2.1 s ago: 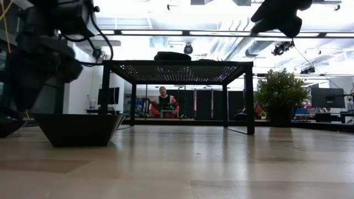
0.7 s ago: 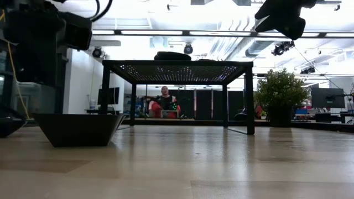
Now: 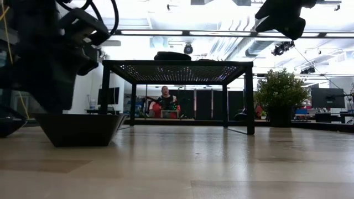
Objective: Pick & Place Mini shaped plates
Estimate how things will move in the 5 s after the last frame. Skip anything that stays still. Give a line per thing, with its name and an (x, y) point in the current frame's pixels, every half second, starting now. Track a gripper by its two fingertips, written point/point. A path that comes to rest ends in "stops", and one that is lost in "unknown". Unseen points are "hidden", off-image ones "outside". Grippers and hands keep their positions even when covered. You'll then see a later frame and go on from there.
black square mini dish: (80, 129) (83, 130) (84, 130) (84, 130) (84, 130) (76, 130) (81, 103) (89, 97) (94, 96) (100, 92) (110, 89)
robot's left gripper: (59, 118)/(69, 112) (65, 117)/(76, 111) (61, 120)/(72, 114) (65, 126)/(76, 121) (67, 131)/(76, 127) (70, 129)/(71, 129) (78, 106)/(78, 106) (85, 103)/(85, 103) (95, 97)/(95, 97) (99, 93)/(99, 93) (119, 88)/(119, 88)
robot's right gripper: (256, 19)/(256, 31) (256, 19)/(256, 31) (254, 20)/(255, 31) (253, 21)/(254, 31) (253, 21)/(254, 31) (254, 22)/(254, 32) (254, 19)/(254, 30) outside/(238, 6) outside (166, 11)/(178, 24) (147, 31)/(164, 46)

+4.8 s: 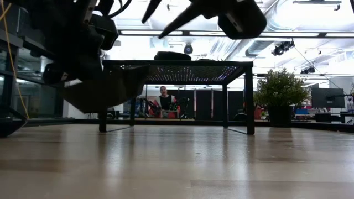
black square mini dish: (105, 89) (117, 88) (128, 87) (127, 87) (127, 87) (126, 87) (123, 82) (128, 73) (158, 36) (192, 14) (207, 23)
robot's left gripper: (107, 90)/(107, 90) (125, 85)/(125, 84) (126, 84)/(126, 84) (125, 84)/(125, 84) (124, 85)/(124, 85) (124, 85)/(124, 85) (127, 84)/(133, 74) (126, 57)/(128, 44) (115, 31)/(116, 16) (113, 25)/(113, 5) (112, 11)/outside
robot's right gripper: (146, 23)/(159, 36) (155, 41)/(174, 56) (152, 56)/(170, 69) (145, 63)/(161, 74) (150, 68)/(158, 73) (156, 72)/(157, 73) (153, 70)/(153, 71) (156, 72)/(156, 72) (179, 32)/(179, 32) (205, 6)/(205, 6) (218, 26)/(218, 26)

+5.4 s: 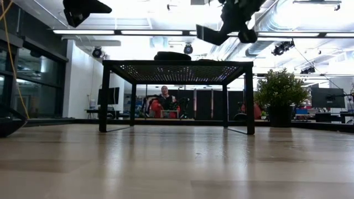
black square mini dish: (212, 35) (210, 46) (209, 55) (209, 55) (208, 55) (207, 56) (208, 58) (208, 62) stops
robot's left gripper: (112, 9)/outside (113, 10)/outside (111, 13)/outside (111, 13)/outside (111, 13)/outside (111, 13)/outside (111, 13)/outside (111, 13)/outside (108, 17)/outside (99, 22)/(96, 0) (71, 36)/(62, 12)
robot's right gripper: (219, 36)/(219, 36) (215, 50)/(215, 50) (215, 57)/(215, 57) (214, 57)/(214, 57) (214, 57)/(214, 57) (214, 58)/(214, 58) (213, 57)/(214, 58) (212, 55)/(215, 59) (218, 36)/(220, 40) (227, 7)/(229, 12) outside

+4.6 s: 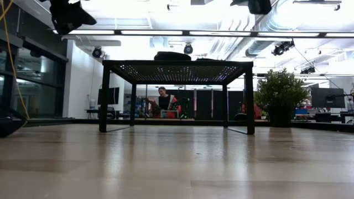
robot's left gripper: (97, 21)/outside (62, 40)/(51, 15) outside outside outside outside outside outside outside outside outside
robot's right gripper: (227, 2)/(229, 7) outside (242, 1)/(244, 22) (253, 21)/(250, 40) (257, 18)/(251, 38) (257, 18)/(252, 37) (255, 13)/(250, 33) (255, 13)/(250, 33) (255, 13)/(250, 33) (255, 11)/(250, 32) (256, 10)/(251, 31)

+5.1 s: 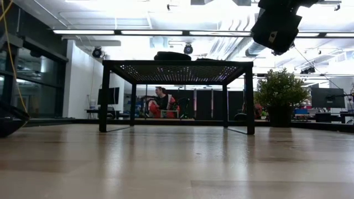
black square mini dish: hidden (30, 19) (92, 11) (120, 8) (144, 4) (146, 0) (146, 0) (148, 0) (146, 0) (149, 0) (153, 0)
robot's left gripper: outside (5, 39)/(5, 39) (93, 15)/(93, 15) (136, 1)/(136, 1) outside outside outside outside outside outside outside
robot's right gripper: (260, 8)/(253, 30) outside/(241, 17) outside outside outside outside outside outside outside outside outside

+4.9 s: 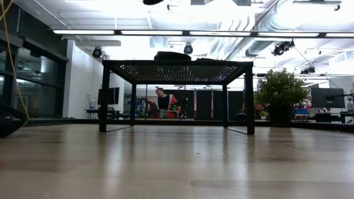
black square mini dish: (153, 0) hidden hidden hidden hidden hidden hidden (210, 9) (210, 17) (211, 27) (206, 36)
robot's right gripper: outside outside outside outside outside outside outside outside (215, 15)/(215, 15) (216, 30)/(216, 30) (210, 36)/(210, 36)

